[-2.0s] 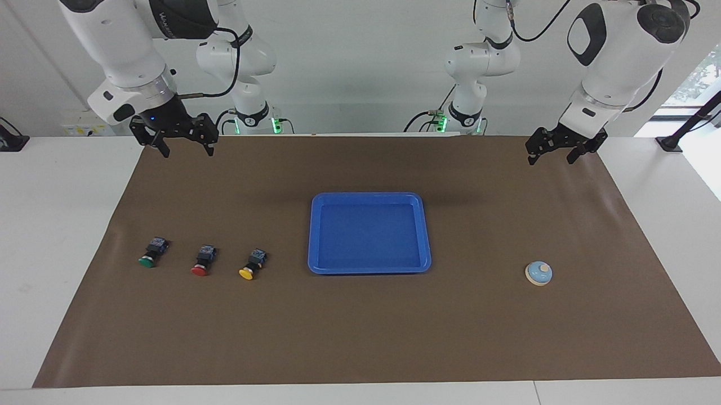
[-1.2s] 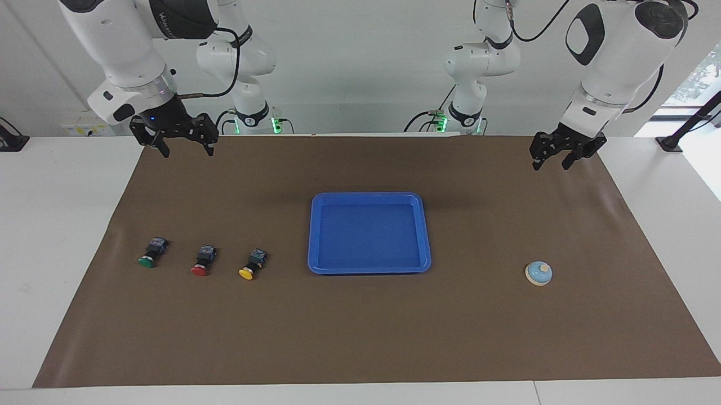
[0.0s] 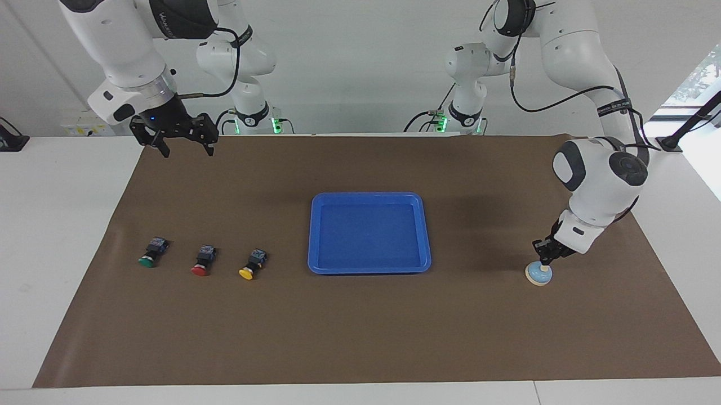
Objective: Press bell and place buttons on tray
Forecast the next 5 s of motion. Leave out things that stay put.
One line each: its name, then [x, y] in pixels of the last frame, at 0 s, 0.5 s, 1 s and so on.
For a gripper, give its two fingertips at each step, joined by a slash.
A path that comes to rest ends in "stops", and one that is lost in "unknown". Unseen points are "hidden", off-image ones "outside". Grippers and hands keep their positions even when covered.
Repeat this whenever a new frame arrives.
robot's left gripper: [548, 261]/[548, 261] [547, 269]/[547, 269] [547, 269]/[547, 269] [557, 230]/[572, 229] [550, 173]/[586, 170] [545, 169]/[582, 167] [543, 169]/[578, 167] [544, 165]/[580, 164] [546, 159]/[583, 157] stops
robot's right gripper: [168, 154]/[209, 152] [168, 154]/[209, 152] [168, 154]/[209, 152] [168, 154]/[209, 152] [168, 154]/[209, 152] [168, 154]/[209, 152] [167, 154]/[208, 153] [165, 154]/[206, 153] [179, 175]/[218, 174] [230, 234]/[263, 236] [241, 255]/[272, 259]

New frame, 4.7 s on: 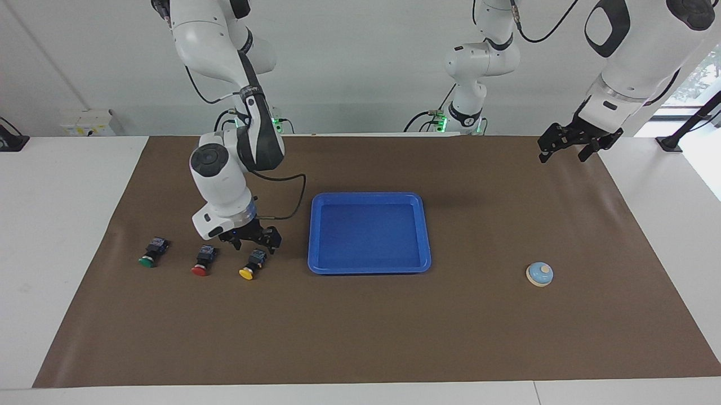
yellow push button: [254, 264] [254, 264] [253, 265] [259, 262] [300, 240] [335, 232] stops
robot's right gripper: [239, 248]/[271, 252] [238, 256]/[268, 260] [248, 258]/[264, 261] [249, 258]/[262, 260] [299, 231]/[313, 233] [332, 229]/[345, 230] [332, 231]/[345, 231] [314, 226]/[345, 229] [220, 231]/[254, 239] [179, 242]/[211, 248] [187, 253]/[216, 258]

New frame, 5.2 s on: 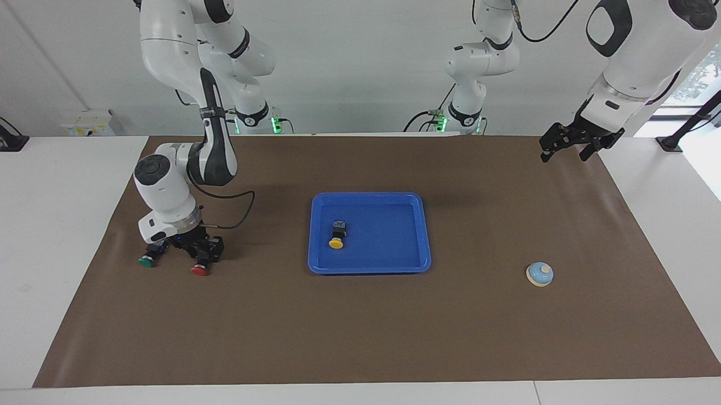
red push button: [204, 260] [203, 258] [253, 244] [350, 223] [369, 235] stops
robot's right gripper: [193, 255]/[216, 260] [199, 255]/[213, 257] [246, 237]/[262, 238] [344, 219]/[358, 220] [364, 235]/[377, 235] [359, 232]/[380, 233] [309, 223]/[342, 230] [187, 235]/[222, 242] [124, 240]/[157, 247] [131, 244]/[160, 251] [143, 248]/[165, 253]

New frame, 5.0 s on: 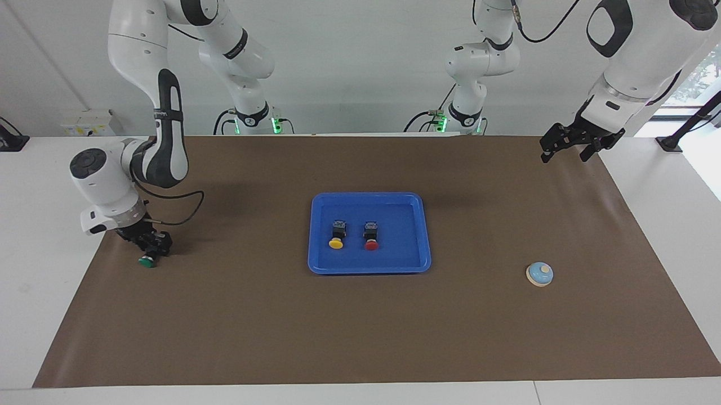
green push button: [152, 252] [159, 252] [233, 240] [339, 221] [392, 224] [397, 222] stops
robot's right gripper: [143, 248]/[165, 253] [154, 250]/[167, 252] [207, 238]/[222, 241] [334, 216]/[348, 219] [387, 222]/[401, 223] [389, 222]/[402, 223] [382, 213]/[410, 217] [327, 211]/[360, 220] [237, 218]/[275, 222] [178, 190]/[219, 189] [154, 146]/[196, 145]

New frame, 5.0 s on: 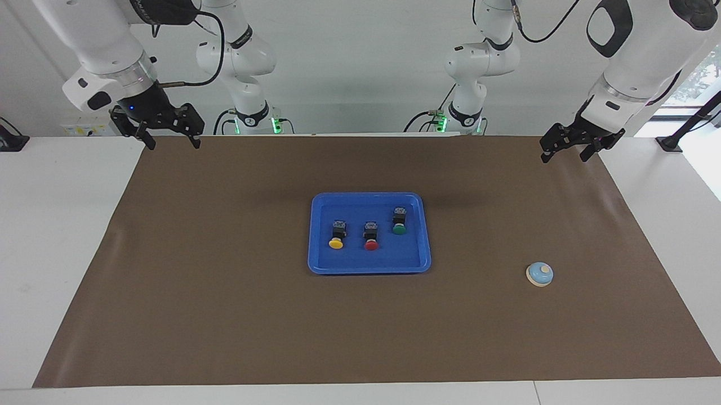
robot's left gripper: [548, 158]/[584, 156] [548, 158]/[584, 156] [548, 158]/[584, 156] [547, 158]/[583, 157] [546, 172]/[579, 170] [551, 219]/[554, 219] [548, 255]/[549, 255] [551, 262]/[551, 262] [552, 267]/[552, 267] [551, 270]/[551, 270] [559, 264]/[559, 264]

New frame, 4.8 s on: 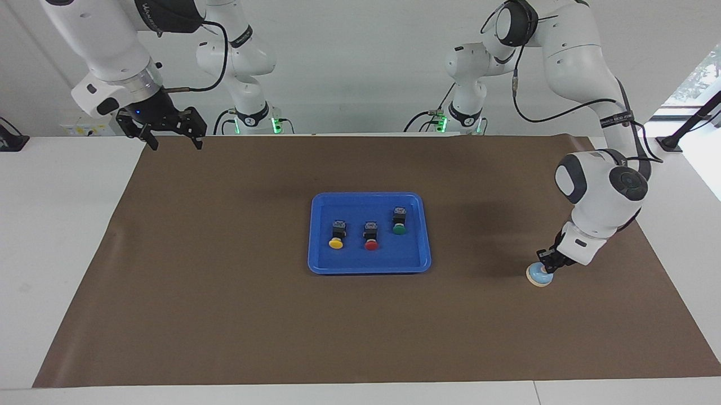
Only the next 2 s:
robot's left gripper: [552, 270]/[553, 270] [564, 236]/[576, 235] [563, 182]/[598, 177] [551, 174]/[587, 170] [543, 171]/[578, 169]

